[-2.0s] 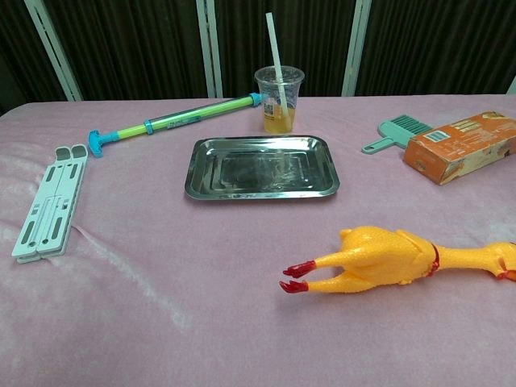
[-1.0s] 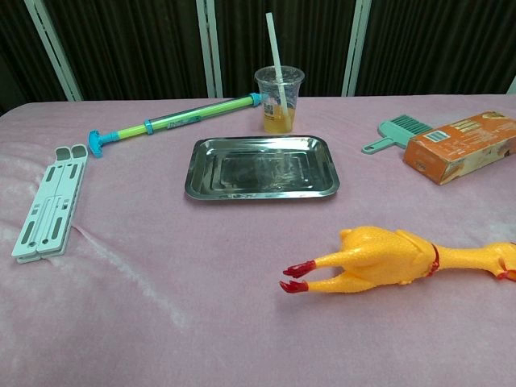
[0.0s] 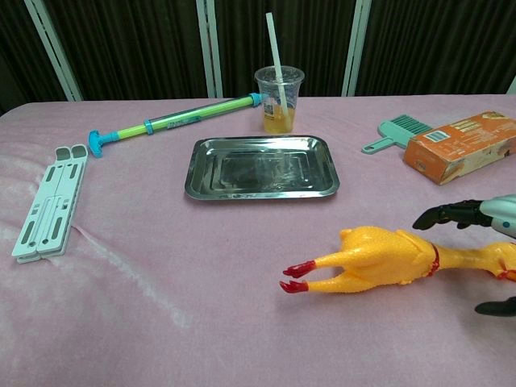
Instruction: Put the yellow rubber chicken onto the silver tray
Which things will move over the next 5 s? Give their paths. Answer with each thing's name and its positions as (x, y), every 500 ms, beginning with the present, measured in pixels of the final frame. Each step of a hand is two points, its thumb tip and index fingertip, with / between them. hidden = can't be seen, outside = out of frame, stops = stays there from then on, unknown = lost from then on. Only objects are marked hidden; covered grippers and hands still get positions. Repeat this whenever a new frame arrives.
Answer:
yellow rubber chicken: (406, 259) (405, 258) (404, 257) (395, 239) (384, 207) (342, 188) (308, 157) (299, 157) (298, 151) (297, 154) (298, 156)
left robot hand: outside outside outside outside outside (99, 161)/(148, 44) (203, 168)/(250, 62) (250, 175)/(281, 93) (257, 172)/(278, 114) (259, 168)/(275, 116) (259, 167)/(275, 112)
right robot hand: (476, 309)/(414, 227) (459, 283)/(421, 234) (447, 264)/(431, 244) (447, 251)/(434, 232) (445, 225)/(428, 202) (400, 199)/(385, 178) (363, 168)/(351, 149) (356, 167)/(344, 148) (356, 163)/(344, 144) (355, 168)/(343, 148) (355, 173)/(344, 153)

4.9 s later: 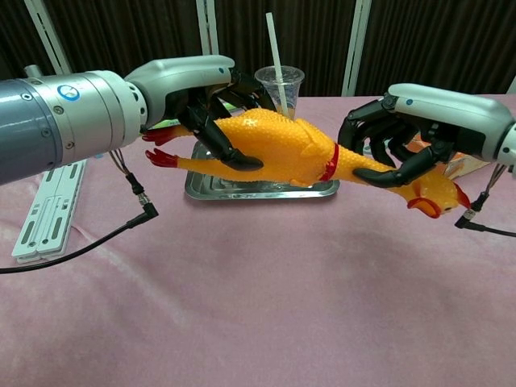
yellow rubber chicken: (297, 154) (306, 164) (309, 168) (309, 162) (306, 160) (306, 162) (303, 160) (300, 155) (299, 158) (315, 159) (314, 147)
left robot hand: (261, 164)/(276, 115) (250, 175)/(273, 99) (256, 173)/(271, 131) (260, 164)/(274, 124) (258, 164)/(270, 123) (259, 172)/(277, 113) (265, 168)/(276, 122) (267, 160)/(275, 118) (264, 164)/(280, 102) (250, 158)/(267, 65) (174, 126)/(190, 34)
right robot hand: (354, 172)/(343, 152) (361, 177)/(350, 157) (364, 177)/(352, 159) (363, 173)/(352, 154) (360, 169)/(349, 151) (360, 167)/(349, 149) (356, 166)/(346, 148) (352, 165)/(342, 146) (353, 164)/(343, 147) (367, 164)/(357, 147) (357, 152)/(351, 136)

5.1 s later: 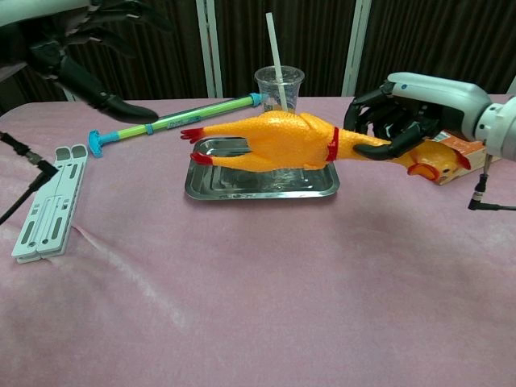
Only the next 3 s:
yellow rubber chicken: (313, 144) (272, 141) (274, 143) (277, 151) (284, 155) (282, 160) (282, 160)
left robot hand: (156, 118)/(171, 28) (64, 148)/(79, 22) (57, 154)/(71, 35) (57, 160)/(71, 45) (58, 156)/(72, 41) outside outside
right robot hand: (354, 148)/(348, 133) (309, 141)/(305, 129) (306, 143)/(303, 132) (308, 152)/(305, 140) (312, 164)/(297, 109) (367, 108)/(360, 81) outside

